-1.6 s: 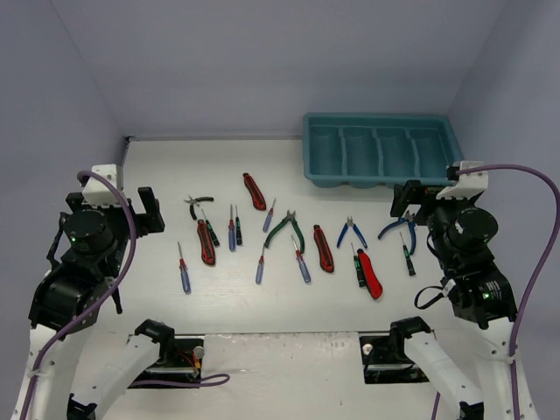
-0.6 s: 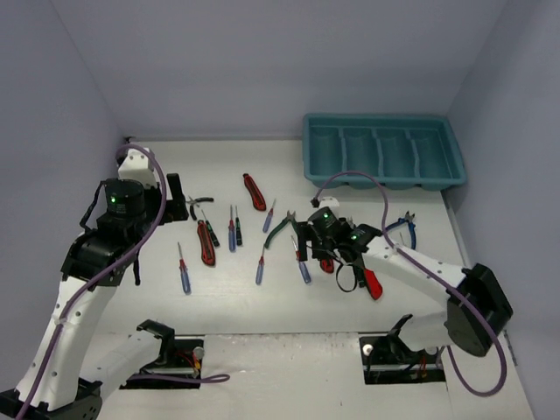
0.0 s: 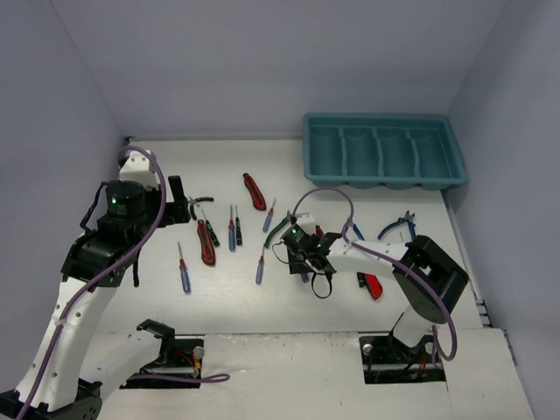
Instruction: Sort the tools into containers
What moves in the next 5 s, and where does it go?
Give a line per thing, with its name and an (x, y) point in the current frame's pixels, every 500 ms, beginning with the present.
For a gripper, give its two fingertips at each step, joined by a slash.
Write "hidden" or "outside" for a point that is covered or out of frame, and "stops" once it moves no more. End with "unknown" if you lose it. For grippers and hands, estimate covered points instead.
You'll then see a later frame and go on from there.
blue and red screwdriver: (301, 262) hidden hidden hidden (430, 166) (429, 167) (429, 168) (427, 167) (427, 167) (428, 167) hidden
robot's left gripper: (146, 202)/(186, 199) (144, 206)/(184, 203) (153, 209)/(192, 210) (159, 208)/(198, 209) (162, 208)/(200, 210) (157, 208)/(195, 208) (154, 213)/(193, 213) (152, 216)/(191, 216) (152, 217)/(191, 216) (154, 213)/(193, 213) (157, 213)/(196, 213)
robot's right gripper: (295, 267)/(306, 266) (296, 228)/(302, 227) (434, 158)/(441, 158) (434, 162)/(440, 161) (417, 146)/(442, 147) (325, 185)/(352, 188) (265, 261)/(292, 262) (247, 267)/(272, 267) (255, 268)/(260, 268) (294, 204)/(299, 203) (420, 137)/(425, 137)

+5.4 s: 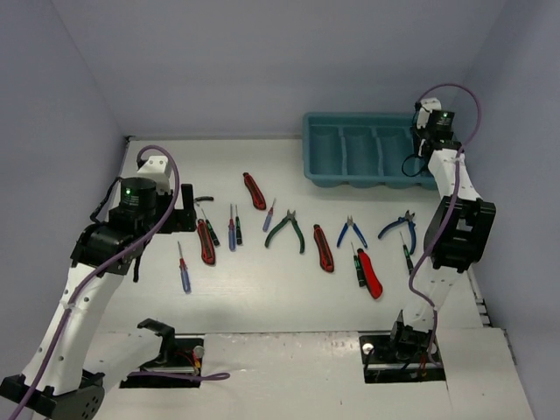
blue and red screwdriver: (184, 270) (184, 270) (184, 270) (184, 270) (184, 270) (184, 270) (184, 270) (184, 270) (199, 245) (218, 213) (240, 191)
robot's left gripper: (156, 213)/(194, 213) (155, 213)/(194, 214) (157, 215)/(195, 217) (161, 219)/(198, 220) (167, 230)/(202, 227) (161, 248)/(195, 240) (166, 263)/(198, 256) (174, 269)/(201, 264) (189, 273)/(195, 272) (206, 218)/(210, 215) (247, 195)/(250, 193)
robot's right gripper: (421, 150)/(426, 149) (423, 145)/(428, 144) (422, 145)/(427, 144) (408, 150)/(429, 148) (382, 128)/(408, 127) (341, 181)/(366, 180) (340, 200)/(366, 199) (340, 200)/(366, 199) (339, 206)/(365, 205) (289, 219)/(312, 207) (250, 218)/(269, 203)

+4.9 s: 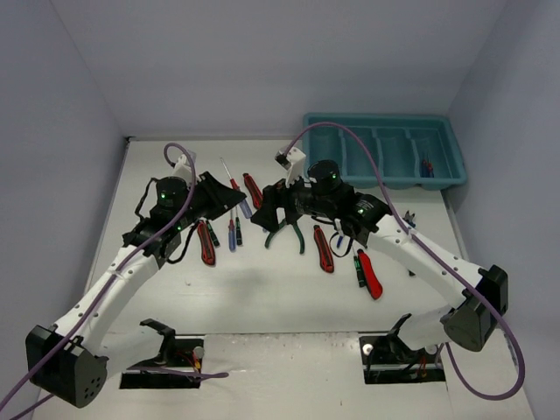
blue and red screwdriver: (238, 192) (251, 185) (255, 185) (332, 155) hidden hidden hidden (421, 162) stops
blue and red screwdriver: (232, 231) (232, 231) (232, 231) (232, 231) (232, 231) (232, 231) (232, 231) (232, 231) (228, 228) (237, 202) (247, 180)
robot's left gripper: (241, 196)/(245, 194) (257, 194)/(260, 192) (257, 196)/(267, 190) (211, 200)/(240, 194) (202, 221)/(232, 221) (202, 229)/(232, 230) (206, 230)/(234, 228) (216, 239)/(232, 238) (223, 239)/(233, 238) (230, 227)/(235, 226) (252, 193)/(256, 190)
robot's right gripper: (252, 218)/(271, 203) (255, 212)/(266, 204) (263, 207)/(268, 204) (333, 173)/(339, 172) (421, 154)/(427, 152) (422, 167)/(435, 165) (408, 126)/(433, 123) (332, 175)/(355, 169) (325, 191)/(348, 186) (298, 202)/(321, 195) (257, 211)/(278, 201)

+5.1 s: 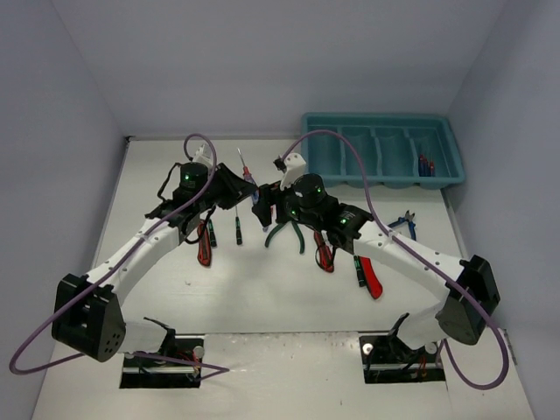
blue and red screwdriver: (248, 178) (248, 175) (248, 172) (334, 145) hidden (431, 161) hidden hidden hidden (429, 162) (429, 162)
blue and red screwdriver: (270, 217) (270, 217) (270, 217) (270, 217) (270, 217) (270, 217) (270, 217) (268, 216) (266, 212) (275, 203) (294, 182)
robot's left gripper: (253, 190)/(256, 187) (254, 187)/(257, 184) (254, 187)/(259, 182) (225, 199)/(249, 189) (210, 220)/(238, 217) (218, 218)/(245, 218) (245, 212)/(267, 214) (253, 219)/(270, 220) (261, 219)/(267, 219) (275, 208)/(280, 207) (296, 192)/(299, 190)
robot's right gripper: (254, 208)/(275, 198) (251, 196)/(266, 190) (255, 192)/(261, 190) (332, 165)/(338, 164) (431, 160)/(437, 160) (428, 158)/(446, 157) (433, 125)/(457, 127) (401, 156)/(424, 161) (391, 159)/(415, 163) (321, 179)/(345, 176) (285, 197)/(308, 192)

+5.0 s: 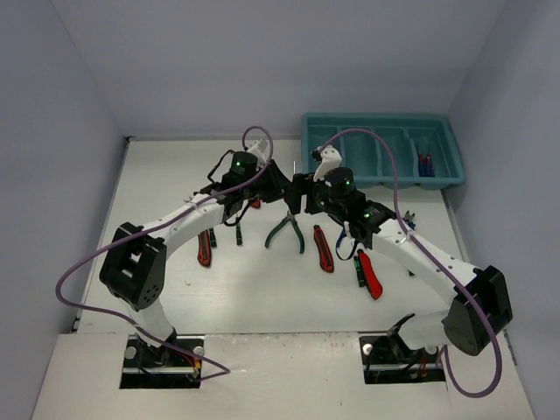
blue and red screwdriver: (294, 182) (293, 179) (292, 178) hidden hidden hidden hidden (423, 163) stops
black and green screwdriver: (238, 228) (238, 228) (238, 228) (238, 228) (238, 228) (238, 228) (238, 228) (238, 228) (238, 228) (241, 226) (253, 211)
robot's left gripper: (296, 192)/(299, 190) (295, 188)/(299, 186) (294, 188)/(298, 186) (252, 195)/(273, 191) (206, 208)/(235, 209) (199, 217)/(230, 219) (196, 216)/(229, 219) (199, 218)/(231, 220) (223, 230)/(244, 229) (237, 228)/(240, 227) (261, 197)/(264, 196)
robot's right gripper: (285, 197)/(308, 192) (287, 196)/(303, 194) (292, 195)/(297, 194) (354, 161)/(360, 160) (430, 160)/(435, 160) (422, 158)/(444, 157) (372, 178)/(395, 180) (334, 240)/(354, 241) (329, 241)/(350, 242) (323, 234)/(345, 235) (303, 215)/(324, 214)

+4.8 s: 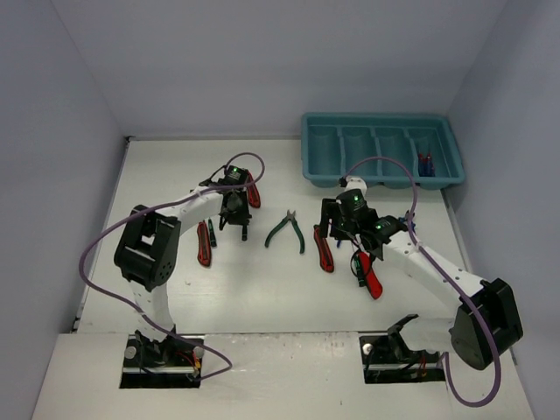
black and green screwdriver: (245, 223) (269, 188) (273, 171) (298, 152) (326, 148) (324, 157) (323, 162) (323, 162) (323, 162) hidden (323, 162)
black and green screwdriver: (211, 230) (211, 230) (211, 230) (211, 230) (211, 230) (211, 230) (211, 230) (210, 229) (212, 228) (227, 216) (254, 185)
robot's left gripper: (244, 223)/(248, 223) (275, 182)/(277, 181) (276, 180)/(279, 179) (231, 194)/(250, 184) (201, 225)/(225, 217) (204, 239)/(223, 232) (209, 234)/(222, 230) (210, 228)/(221, 226) (208, 229)/(218, 227) (225, 220)/(228, 218) (257, 187)/(260, 185)
robot's right gripper: (320, 228)/(341, 228) (278, 202)/(298, 200) (270, 195)/(276, 194) (286, 175)/(291, 175) (321, 162)/(330, 162) (321, 154)/(339, 155) (327, 166)/(346, 167) (326, 173)/(346, 174) (324, 177)/(344, 178) (287, 194)/(311, 188) (254, 207)/(276, 198)

